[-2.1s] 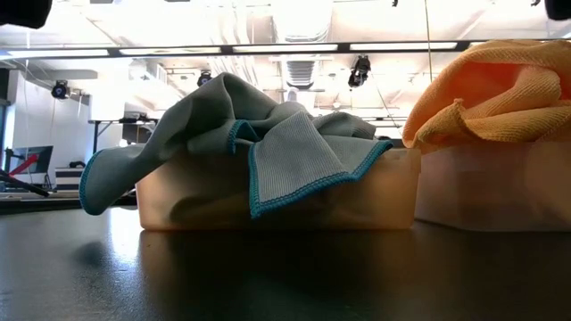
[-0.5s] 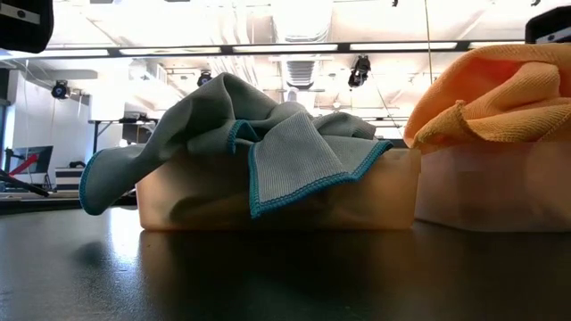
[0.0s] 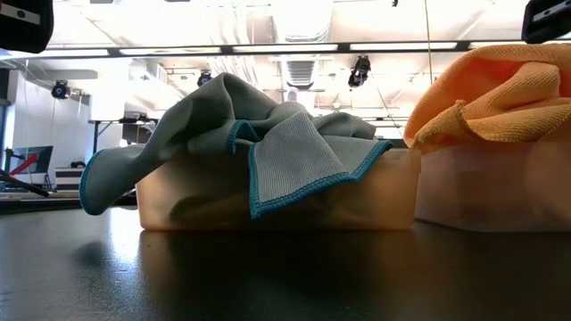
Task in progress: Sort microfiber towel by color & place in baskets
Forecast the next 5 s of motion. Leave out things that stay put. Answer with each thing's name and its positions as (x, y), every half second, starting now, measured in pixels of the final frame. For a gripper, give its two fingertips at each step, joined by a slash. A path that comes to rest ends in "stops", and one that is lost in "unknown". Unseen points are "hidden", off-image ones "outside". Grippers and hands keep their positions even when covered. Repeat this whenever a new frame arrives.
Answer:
left gripper: outside outside outside (27, 78)/(21, 78) (27, 78)/(21, 78) (27, 78)/(21, 78) (30, 76)/(24, 76) (43, 109)/(38, 109) (77, 103)/(72, 103) (117, 82)/(113, 82) (143, 79)/(140, 79)
right gripper: outside (526, 71)/(532, 71) (519, 84)/(524, 84) (512, 97)/(516, 97) (509, 103)/(513, 103) stops

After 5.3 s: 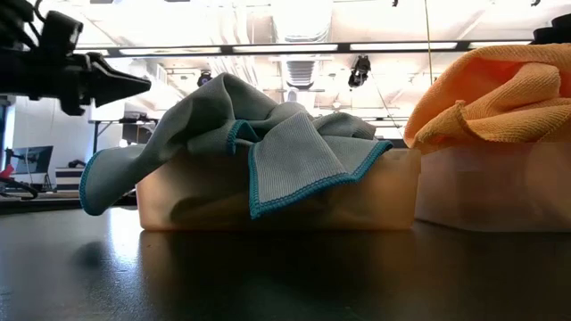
left gripper: (151, 85)/(148, 85) (152, 101)/(150, 100) (153, 115)/(151, 114) (159, 123)/(157, 121) (163, 128)/(160, 125) (164, 133)/(161, 130) stops
right gripper: (509, 103)/(513, 103) (509, 103)/(513, 103) (509, 103)/(513, 103) (509, 103)/(513, 103) (500, 115)/(505, 115) (488, 115)/(493, 115) (475, 115)/(480, 115) (475, 119)/(479, 119) (478, 124)/(482, 124) stops

